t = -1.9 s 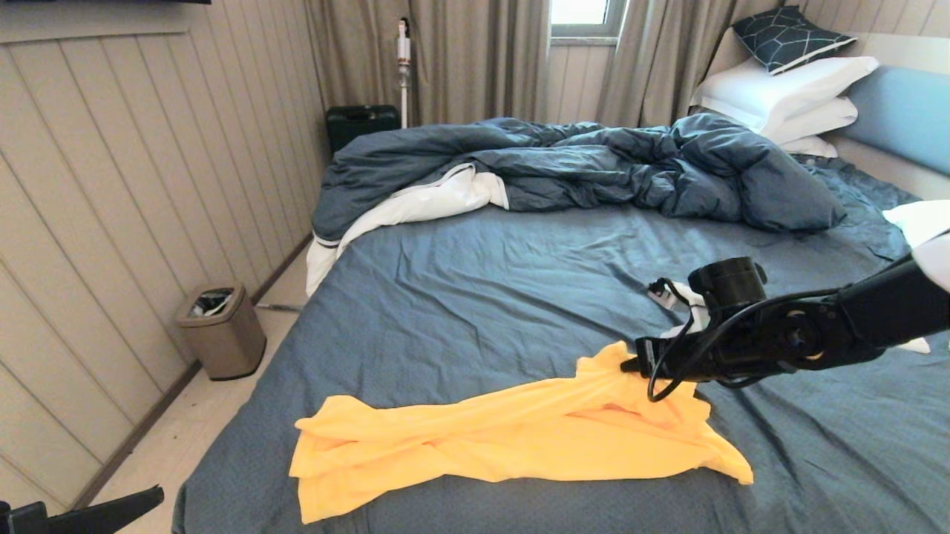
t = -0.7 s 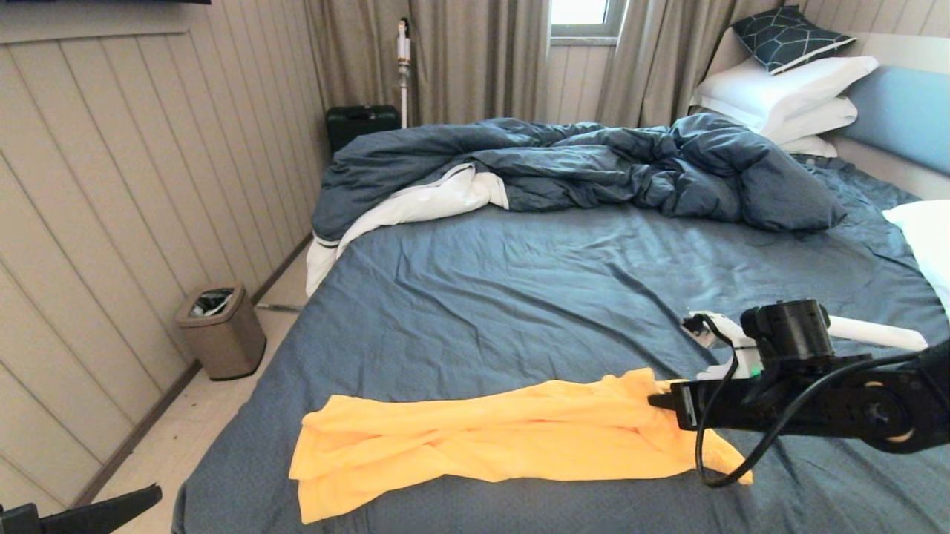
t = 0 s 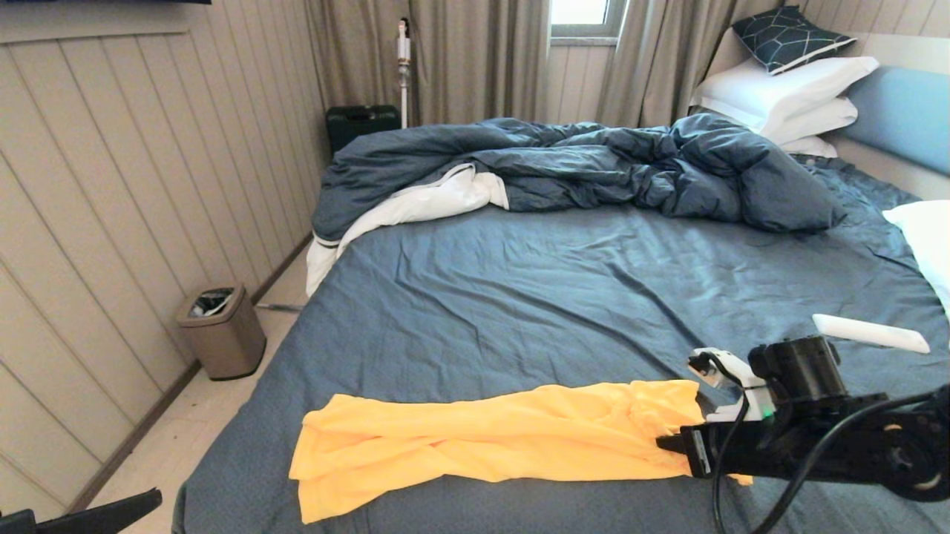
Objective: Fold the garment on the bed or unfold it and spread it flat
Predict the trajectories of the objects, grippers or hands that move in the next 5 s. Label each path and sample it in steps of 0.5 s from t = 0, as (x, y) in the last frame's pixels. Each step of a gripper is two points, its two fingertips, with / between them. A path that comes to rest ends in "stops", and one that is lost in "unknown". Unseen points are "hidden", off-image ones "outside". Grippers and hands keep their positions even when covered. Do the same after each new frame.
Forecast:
robot's left gripper: (158, 498)/(159, 498) (159, 499)/(161, 498) (160, 503)/(161, 502) (160, 499)/(161, 498) (176, 436)/(177, 436) (298, 386)/(300, 386) (416, 358)/(418, 358) (475, 377)/(476, 377) (497, 408)/(498, 408) (489, 427)/(491, 427) (490, 451)/(491, 451)
robot's right gripper: (661, 444)/(662, 443) (658, 456)/(674, 452) (657, 438)/(696, 430) (661, 436)/(708, 425) (655, 398)/(693, 397) (614, 385)/(616, 385) (571, 402)/(573, 402) (583, 398)/(585, 398) (587, 400)/(589, 400) (584, 411)/(586, 411) (576, 407)/(577, 407)

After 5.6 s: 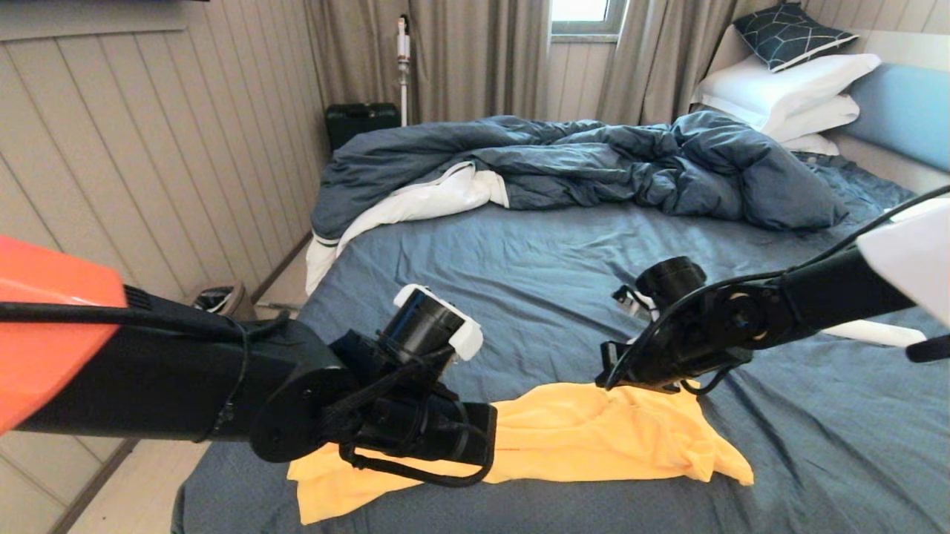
yellow-orange shirt: (514, 442) (514, 442) (514, 442) (514, 442) (514, 442) (514, 442) (515, 441) (516, 440) (531, 439) (574, 437) (647, 430)
robot's left gripper: (474, 438)/(476, 438) (355, 407)/(357, 407) (266, 446)/(268, 445) (241, 446)/(243, 446) (234, 446)/(236, 445) (242, 445)/(243, 445) (245, 449)/(247, 448) (230, 445)/(232, 444) stops
robot's right gripper: (601, 384)/(603, 384) (683, 393)/(708, 397) (688, 424)/(734, 428) (676, 437)/(728, 443) (662, 437)/(715, 443) (631, 435)/(684, 438) (646, 437)/(670, 439) (669, 428)/(672, 428) (697, 421)/(700, 422) (724, 413)/(727, 414) (802, 395)/(805, 396)

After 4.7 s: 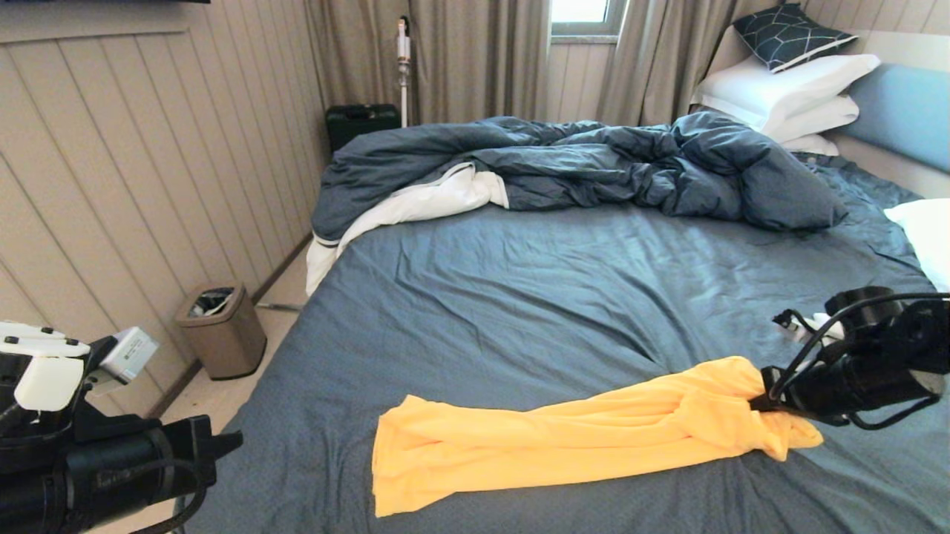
yellow-orange shirt: (591, 436) (672, 426) (676, 424) (630, 422) (595, 423) (574, 426) stops
robot's left gripper: (231, 440)/(233, 440) (231, 438)/(233, 438) (232, 440)/(234, 440) (229, 442)/(231, 441) (228, 450)/(230, 449) (234, 457)/(236, 456) (235, 449)/(237, 448) (270, 395)/(272, 394) (409, 326)/(410, 325) (519, 378)/(521, 378) (555, 396)/(557, 397)
robot's right gripper: (747, 408)/(750, 408) (827, 388)/(830, 389) (802, 359)/(805, 360) (630, 336)/(633, 336) (525, 373)/(528, 373) (493, 410)/(509, 405) (499, 417)/(543, 401) (559, 386)/(599, 380) (621, 376)/(623, 376) (639, 380)/(641, 380) (617, 393)/(619, 393)

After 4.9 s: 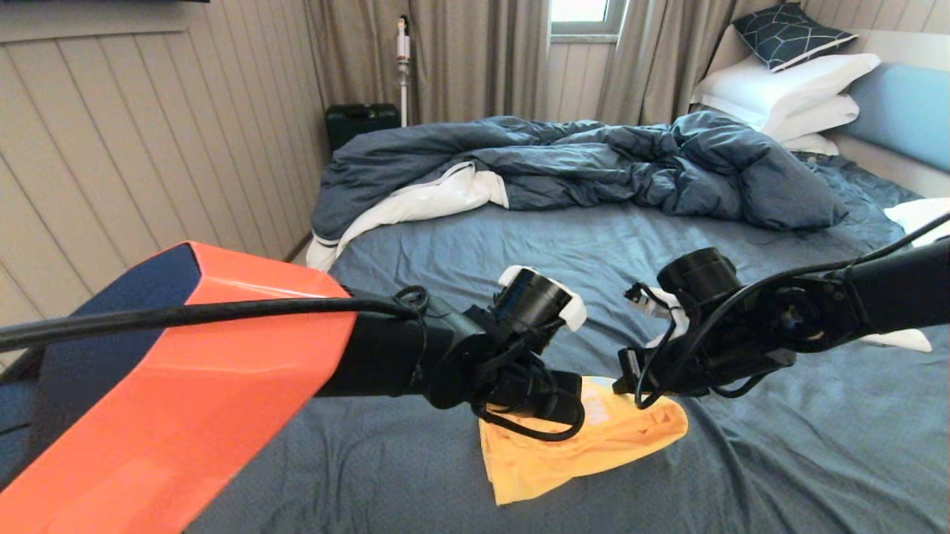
robot's left gripper: (547, 400)/(549, 400) (547, 407)/(549, 408) (513, 428)/(514, 428) (486, 469)/(488, 470) (536, 391)/(538, 391) (570, 417)/(572, 418) (539, 429)/(541, 429) (549, 484)/(550, 484) (573, 476)/(575, 477) (487, 376)/(489, 377) (237, 337)/(239, 337)
robot's right gripper: (619, 389)/(620, 389) (611, 398)/(613, 398) (615, 407)/(617, 407) (620, 412)/(621, 412) (614, 384)/(615, 384) (595, 360)/(597, 361) (589, 382)/(591, 382) (600, 402)/(602, 402) (614, 397)/(615, 398) (637, 350)/(639, 351) (739, 372)/(741, 372)

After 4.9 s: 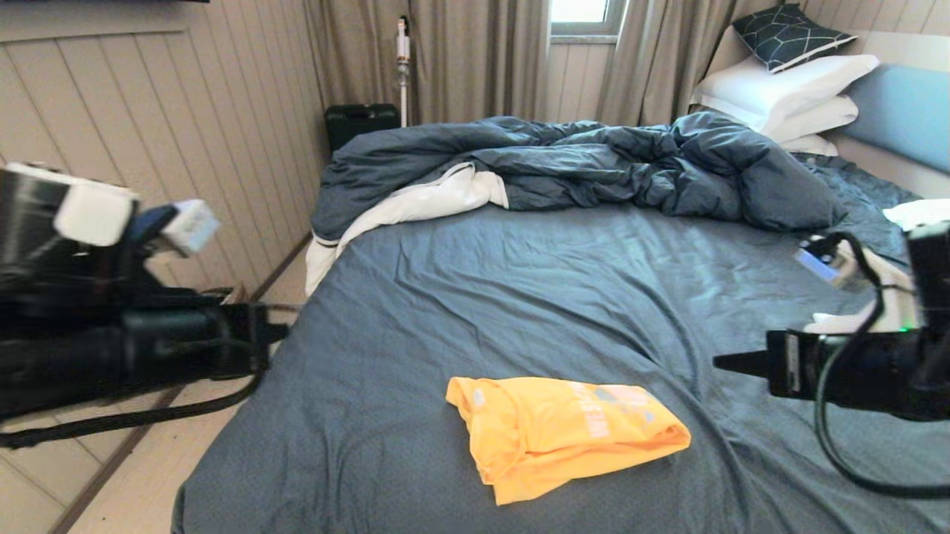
robot's left gripper: (277, 333)/(279, 332) outside outside outside outside outside outside stops
robot's right gripper: (716, 361)/(718, 361) (937, 521)/(939, 520) outside outside outside outside outside outside outside (939, 309)/(942, 309) (620, 289)/(622, 289)

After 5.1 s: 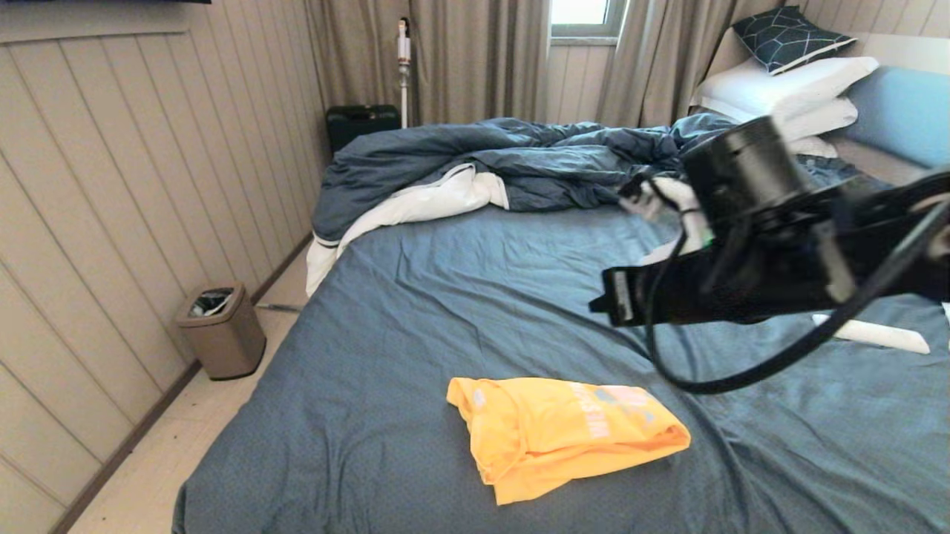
yellow-orange shirt: (561, 432) (561, 432) (561, 432) (561, 432) (561, 432) (562, 432) (567, 426) (594, 416) (651, 410) (677, 409) (684, 416)
robot's right gripper: (592, 307)/(594, 306) (499, 412)/(524, 401) (483, 442)/(534, 412) (471, 443)/(530, 407) (465, 447)/(526, 409) (495, 440)/(522, 423) (524, 407)/(526, 406) (598, 327)/(600, 326) (744, 278)/(747, 278) (844, 291)/(847, 292) (869, 330)/(871, 331)

